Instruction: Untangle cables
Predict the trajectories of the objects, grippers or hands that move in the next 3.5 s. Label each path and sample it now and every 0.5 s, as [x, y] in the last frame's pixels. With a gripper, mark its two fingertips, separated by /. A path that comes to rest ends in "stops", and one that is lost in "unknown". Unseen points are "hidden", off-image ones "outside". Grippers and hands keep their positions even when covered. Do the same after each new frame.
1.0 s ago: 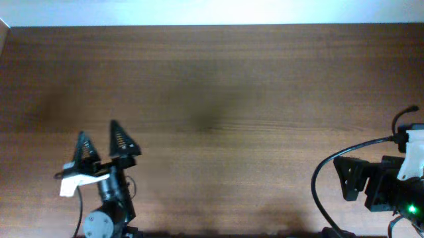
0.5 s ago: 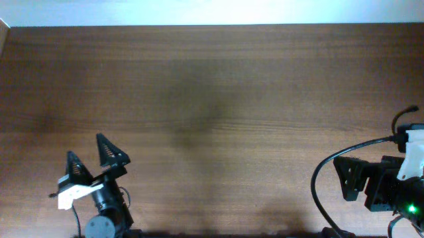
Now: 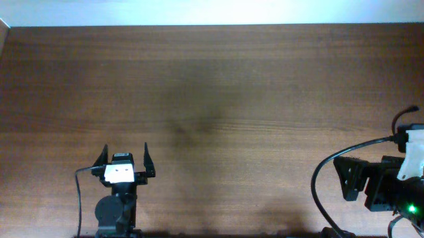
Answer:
robot's right gripper: [335, 160]/[380, 159] [335, 160]/[380, 159] [321, 128]/[366, 119] [304, 139]/[344, 134] [311, 142]/[347, 145] stops

